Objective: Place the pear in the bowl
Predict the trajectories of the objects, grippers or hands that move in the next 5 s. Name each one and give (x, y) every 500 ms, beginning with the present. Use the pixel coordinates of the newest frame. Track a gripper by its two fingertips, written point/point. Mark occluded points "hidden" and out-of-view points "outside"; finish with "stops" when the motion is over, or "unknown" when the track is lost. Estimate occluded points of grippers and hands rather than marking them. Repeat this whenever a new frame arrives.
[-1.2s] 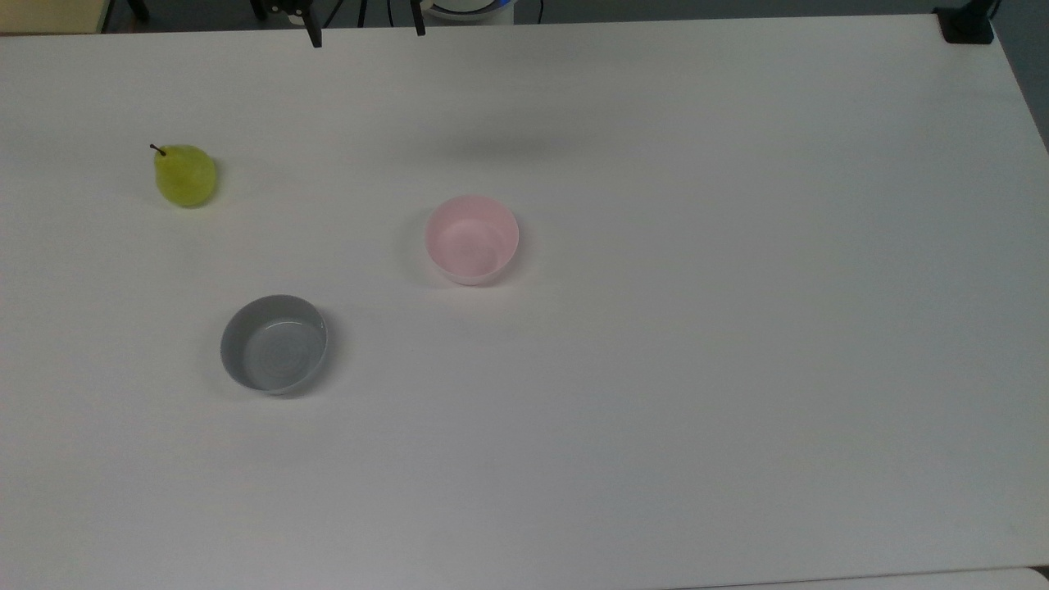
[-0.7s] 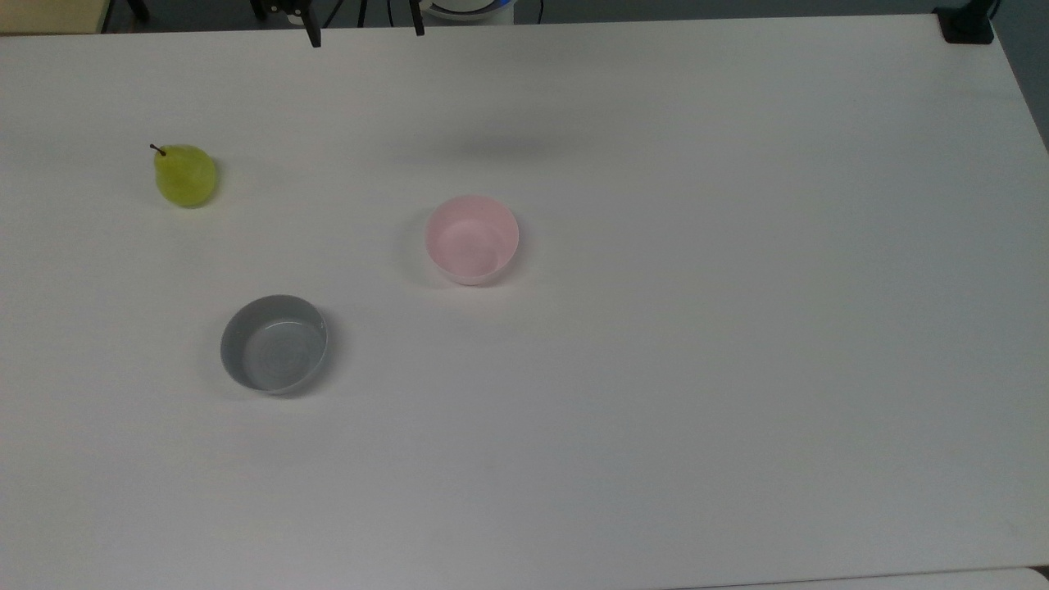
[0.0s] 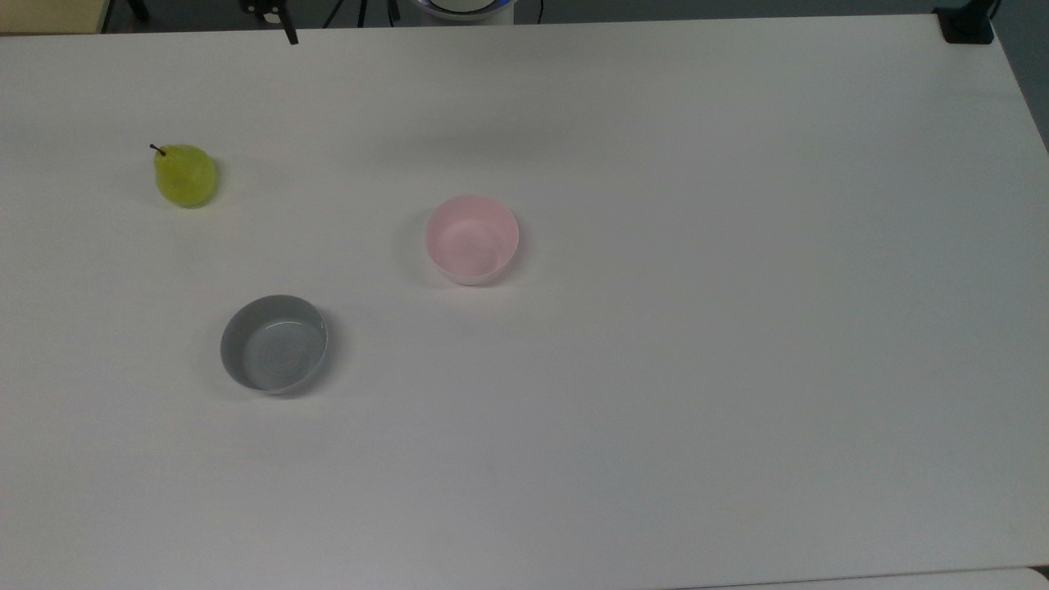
green pear: (187, 175) (187, 175) (187, 175) (187, 175) (187, 175) (187, 175) (185, 176) (179, 169) (172, 140) (207, 92) (305, 71)
gripper: (295, 34)/(388, 12) (225, 14)/outside (166, 57)/(252, 41) (135, 98)/(217, 91) (123, 136)/(201, 132) (130, 153)/(206, 149) (148, 172)/(211, 168) (155, 173)/(204, 169) (140, 134)/(192, 131) (161, 85)/(219, 80) (263, 53)/(325, 44)

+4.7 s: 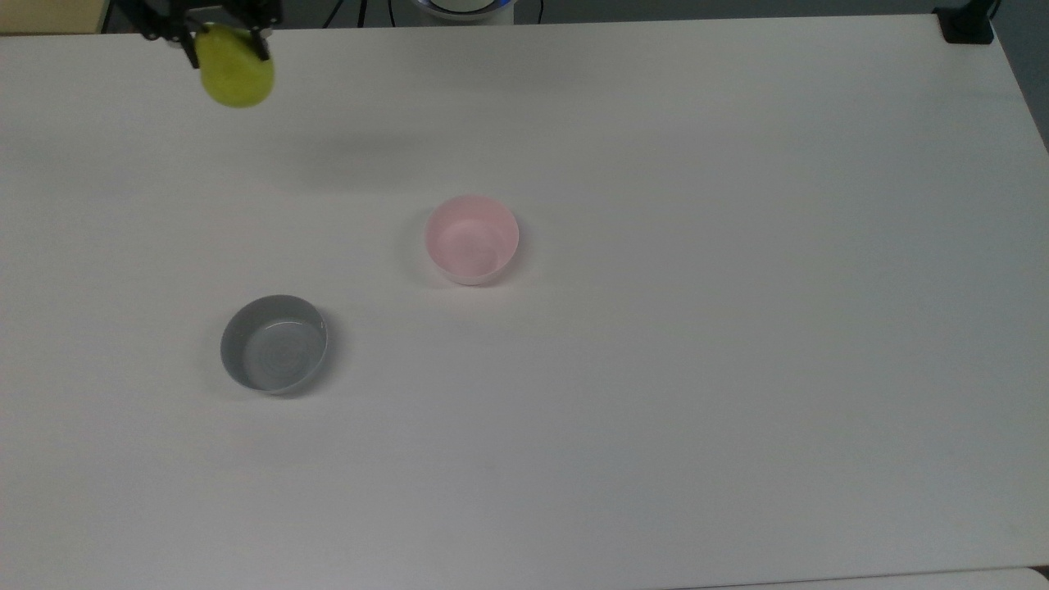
green pear: (234, 66) (368, 75) (438, 141) (454, 197) (465, 230) stops
gripper: (198, 62)/(258, 54) (334, 69)/(394, 59) (415, 135)/(470, 127) (432, 197)/(482, 191) (445, 227)/(493, 222) (445, 232)/(493, 227) (430, 228)/(502, 223) (408, 181)/(486, 182) (369, 90)/(455, 98) (382, 40)/(472, 42) (350, 49)/(440, 33)

